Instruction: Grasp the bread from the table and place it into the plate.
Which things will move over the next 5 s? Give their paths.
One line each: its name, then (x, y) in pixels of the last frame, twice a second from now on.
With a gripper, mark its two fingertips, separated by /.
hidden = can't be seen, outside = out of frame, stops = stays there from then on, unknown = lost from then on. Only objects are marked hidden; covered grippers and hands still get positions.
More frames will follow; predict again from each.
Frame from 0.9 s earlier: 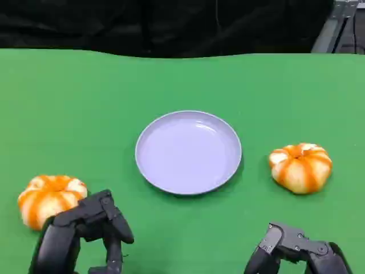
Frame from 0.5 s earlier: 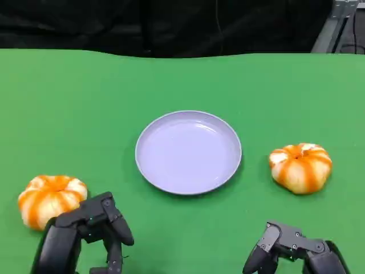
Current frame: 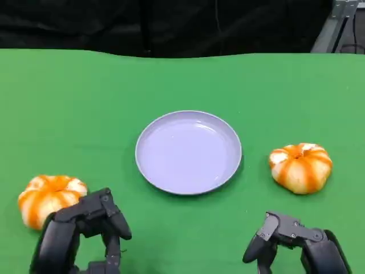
orange striped bread roll: (52, 202) (52, 202) (52, 202) (54, 200) (57, 189) (85, 158) (149, 123) (176, 137) (175, 148) stops
left gripper: (111, 232)/(128, 237) (98, 232)/(105, 167) (83, 223)/(82, 165) (73, 215)/(76, 171) (76, 205)/(78, 176) (103, 176)/(105, 155) (161, 146)/(169, 122) (186, 161)/(200, 129) (185, 166)/(207, 109) (161, 184)/(185, 142) (131, 205)/(155, 189)
right gripper: (263, 263)/(246, 260) (260, 252)/(243, 250) (259, 254)/(242, 252) (258, 256)/(241, 254) (258, 255)/(241, 253) (257, 256)/(240, 253) (253, 261)/(236, 258) (252, 266)/(234, 262) (252, 267)/(235, 263) (256, 266)/(238, 263) (260, 265)/(243, 261)

